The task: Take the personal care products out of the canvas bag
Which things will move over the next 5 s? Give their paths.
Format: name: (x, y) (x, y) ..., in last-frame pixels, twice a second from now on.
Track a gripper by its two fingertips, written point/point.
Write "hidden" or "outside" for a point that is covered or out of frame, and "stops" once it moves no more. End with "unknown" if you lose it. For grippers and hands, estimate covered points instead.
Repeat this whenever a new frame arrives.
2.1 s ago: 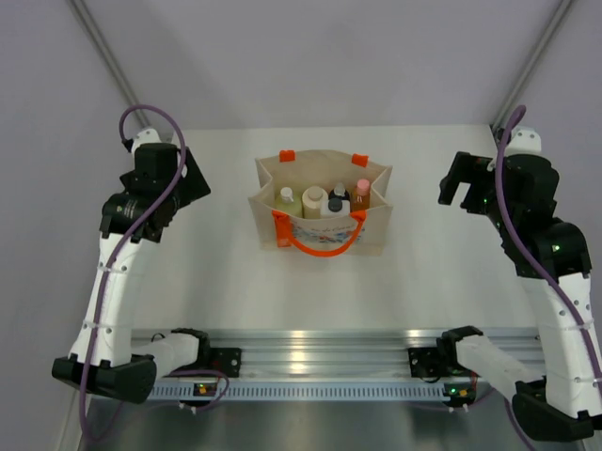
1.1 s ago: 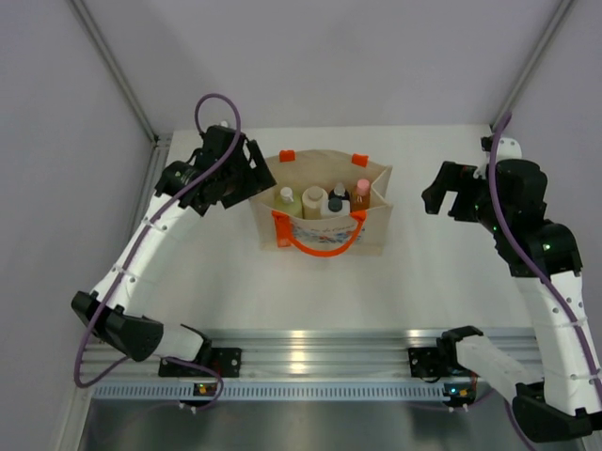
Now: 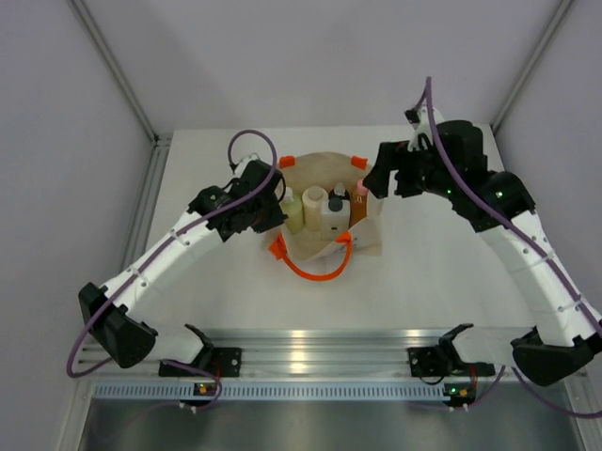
white bottle with dark cap: (335, 220) (335, 220) (335, 220) (335, 220) (335, 220) (335, 220) (335, 219) (335, 216) (335, 209) (340, 185) (380, 143)
robot's right gripper: (365, 181)/(395, 176) (318, 205)/(344, 189) (316, 216)/(328, 192) (324, 212)/(331, 189) (327, 217)/(332, 195) (330, 218)/(333, 205) (330, 218)/(333, 204) (329, 213)/(334, 200) (330, 201)/(337, 187) (332, 175)/(342, 161) (380, 121)/(397, 112)

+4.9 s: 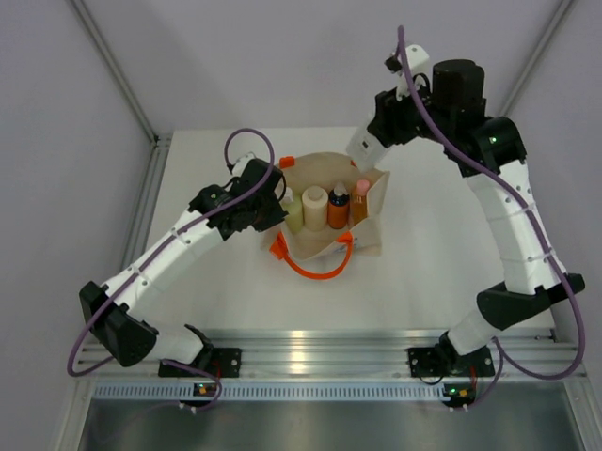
white bottle with dark cap: (371, 144) (446, 134) (448, 186) (436, 191) (434, 192) hidden (434, 192) stops
robot's right gripper: (371, 127)/(386, 117) (445, 110)/(465, 107) (447, 163)/(463, 164) (431, 174)/(446, 174) (427, 151)/(458, 152) (346, 148)/(370, 138) (305, 186)/(322, 176) (302, 191)/(318, 182) (305, 195)/(320, 187) (309, 201)/(323, 194) (311, 199)/(322, 194)

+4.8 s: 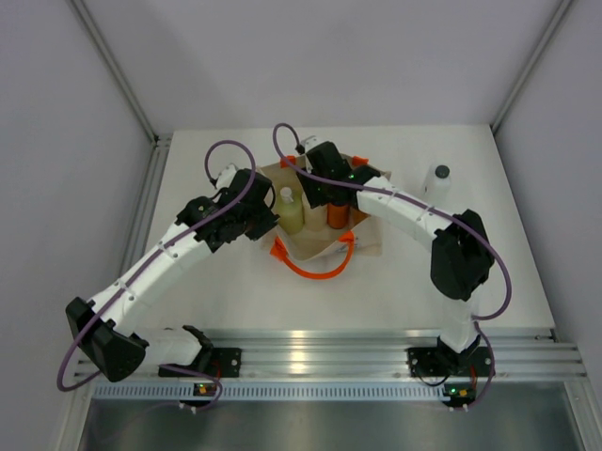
cream bottle: (315, 209) (315, 209) (315, 204) (317, 186) (339, 164) (413, 154) (441, 192) (440, 221) (435, 228) stops
robot's right gripper: (311, 199)/(322, 194) (311, 199)/(322, 193) (312, 196)/(323, 189) (312, 175)/(324, 167) (332, 146)/(347, 138) (413, 121)/(431, 118) (452, 178)/(468, 179) (442, 208)/(456, 210) (440, 211)/(453, 212) (433, 207)/(460, 209) (377, 158)/(399, 152)

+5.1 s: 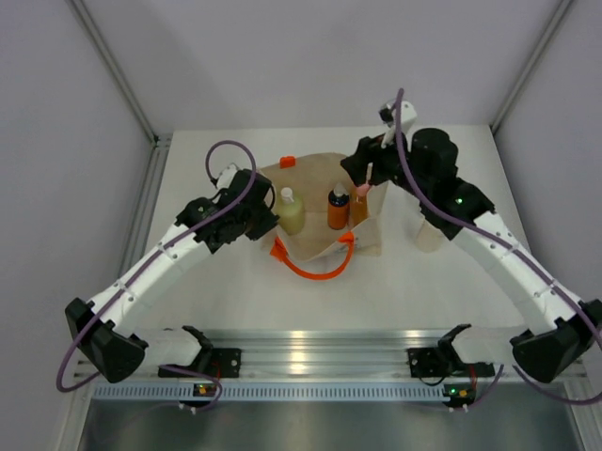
pale green pump bottle: (290, 212) (290, 212) (290, 212) (290, 212) (290, 212) (291, 209) (296, 198) (314, 171) (371, 146) (432, 150) (472, 179)
robot's right gripper: (343, 161)/(363, 152) (290, 191)/(307, 182) (283, 202)/(299, 193) (281, 202)/(294, 195) (281, 197)/(290, 192) (285, 195)/(294, 190) (291, 180)/(300, 174) (308, 149)/(318, 143) (366, 121)/(378, 116) (439, 112)/(452, 110) (491, 149)/(503, 150)

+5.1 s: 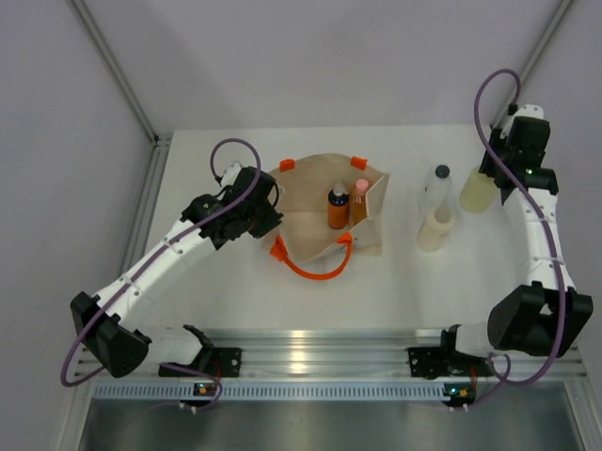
pale green pump bottle: (481, 189) (470, 206) stops
robot's left gripper: (279, 222)/(279, 222) (283, 220)/(283, 220) (285, 220)/(285, 220) (287, 219)/(287, 219) (292, 219)/(292, 219) stops
robot's right gripper: (489, 162)/(501, 164) (479, 185)/(489, 188) (472, 180)/(493, 186) (396, 136)/(420, 138) (322, 174)/(340, 167) (328, 182)/(344, 173) (335, 190)/(349, 180) (337, 205)/(349, 196) (332, 202)/(348, 193) (334, 198)/(349, 191) (338, 195)/(348, 190)

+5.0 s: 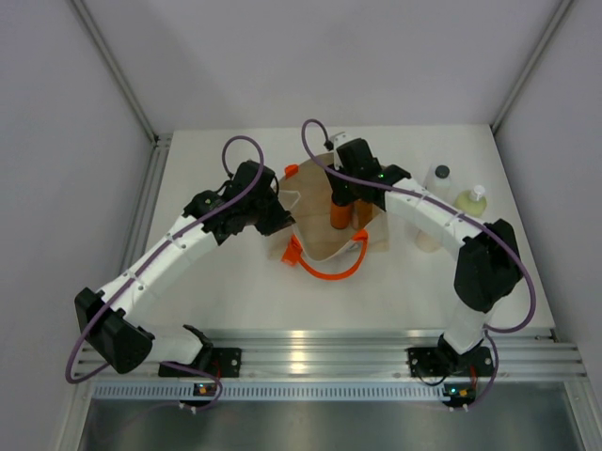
orange bottle with navy top: (340, 208) (340, 208) (340, 202) (337, 184) (365, 158) (418, 133) (481, 158) (480, 158) (475, 157) (463, 180) (461, 182)
robot's right gripper: (338, 195)/(349, 190) (339, 194)/(347, 190) (339, 193)/(347, 189) (335, 167)/(344, 163) (352, 134)/(362, 129) (425, 101)/(437, 100) (495, 128)/(507, 130) (511, 121)/(522, 124) (484, 138)/(493, 140) (467, 165)/(476, 166) (464, 164)/(476, 166)

